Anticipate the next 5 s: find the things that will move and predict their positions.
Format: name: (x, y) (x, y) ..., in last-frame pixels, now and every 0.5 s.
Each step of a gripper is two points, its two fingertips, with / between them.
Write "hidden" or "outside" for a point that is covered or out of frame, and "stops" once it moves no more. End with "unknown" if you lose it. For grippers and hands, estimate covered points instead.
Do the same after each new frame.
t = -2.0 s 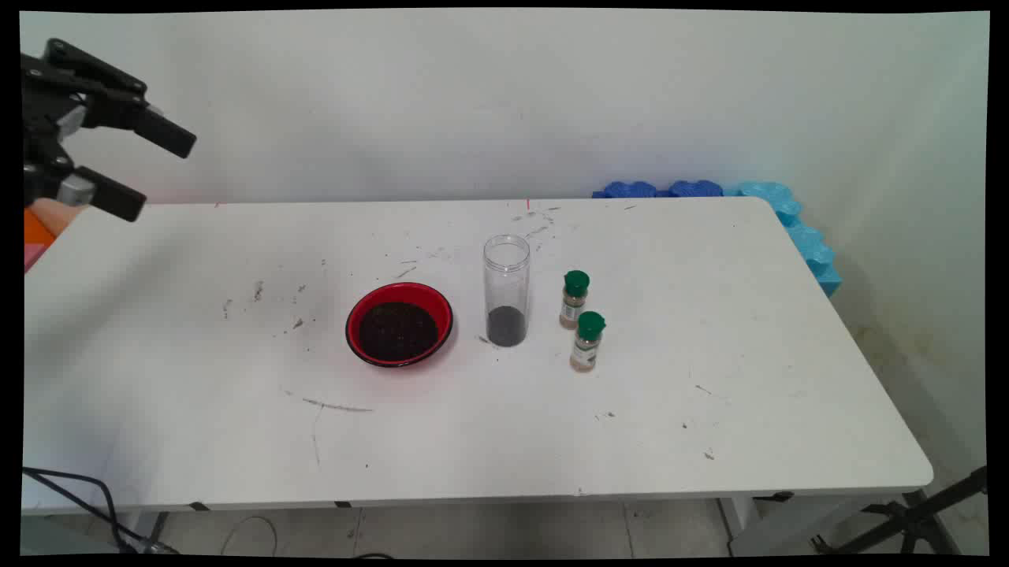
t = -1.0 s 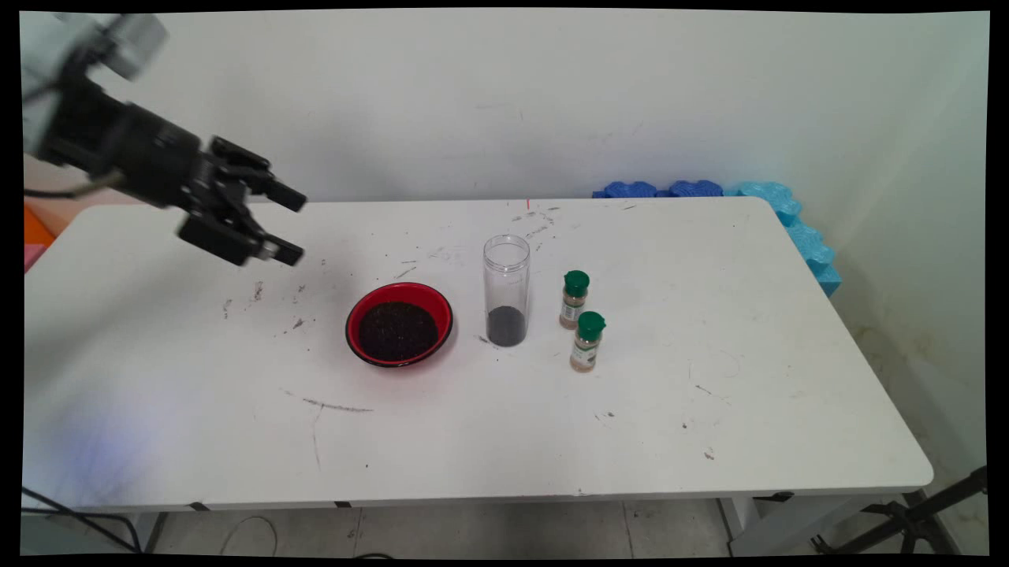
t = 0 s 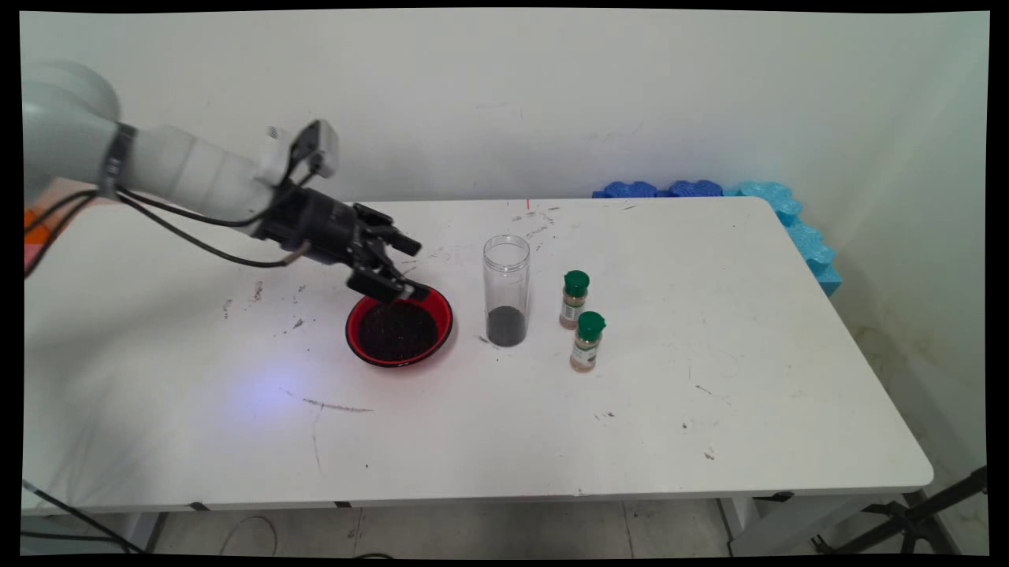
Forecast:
clear plastic jar: (506, 290) (506, 290) (506, 290) (506, 290) (507, 290) (498, 280) (476, 255) (437, 241) (400, 244) (380, 271) (374, 289)
black two-finger gripper: (426, 294)/(418, 249) (454, 299)/(446, 255) (482, 304)/(473, 261) (504, 307)/(494, 265) (511, 298)/(503, 270) (500, 290)/(494, 258) (478, 265)/(471, 233) (436, 252)/(434, 218) (400, 247)/(396, 221) (384, 264)/(378, 250) (379, 271)/(365, 275)

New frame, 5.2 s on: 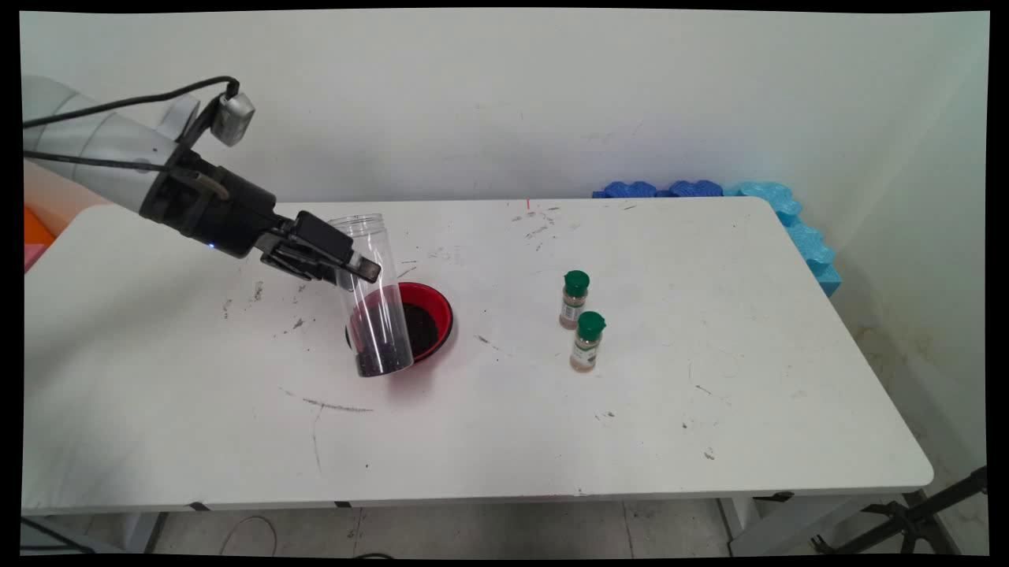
clear plastic jar: (372, 296) (382, 304) (391, 311) (399, 312) (407, 306) (417, 295) (432, 280) (443, 267) (453, 256) (459, 247) (463, 237)
black two-finger gripper: (377, 274)/(360, 285) (386, 275)/(360, 296) (394, 276)/(363, 308) (400, 274)/(369, 316) (406, 266)/(377, 315) (414, 258)/(387, 310) (423, 247)/(407, 299) (431, 240)/(424, 291) (438, 235)/(437, 283) (442, 231)/(443, 275) (443, 224)/(447, 269)

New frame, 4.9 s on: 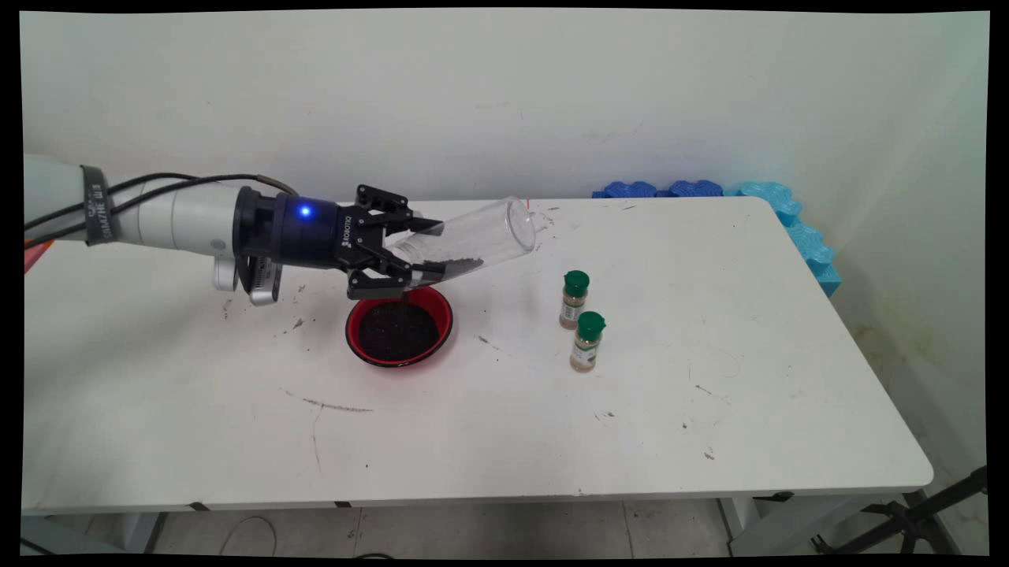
clear plastic jar: (462, 239) (466, 231) (467, 221) (468, 211) (467, 201) (465, 191) (463, 184) (462, 190) (467, 178) (458, 198) (456, 211)
black two-finger gripper: (443, 227)/(446, 271) (444, 218)/(449, 262) (445, 210)/(450, 253) (445, 202)/(451, 244) (443, 193)/(450, 235) (441, 185)/(449, 226) (440, 178)/(448, 218) (440, 179)/(446, 226) (440, 164)/(448, 214) (441, 174)/(444, 229) (445, 172)/(440, 233)

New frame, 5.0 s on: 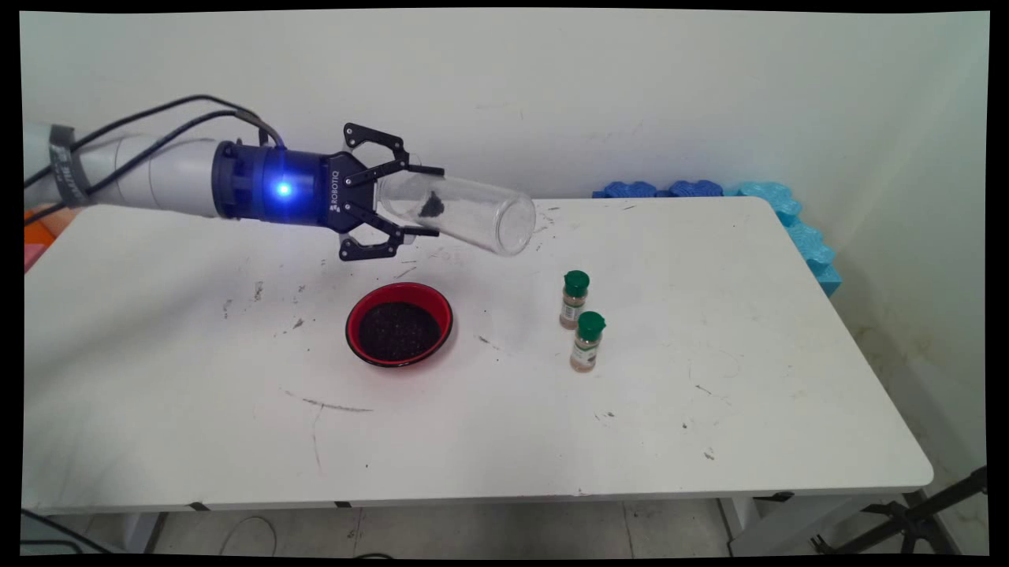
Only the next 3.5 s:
clear plastic jar: (456, 211) (456, 219) (451, 221) (445, 226) (448, 238) (460, 252) (475, 266) (492, 280)
black two-finger gripper: (445, 172)/(440, 233) (443, 176)/(435, 230) (443, 185)/(433, 223) (441, 202)/(433, 213) (447, 228)/(441, 215) (460, 256)/(454, 228) (478, 277)/(471, 243) (495, 291)/(488, 257)

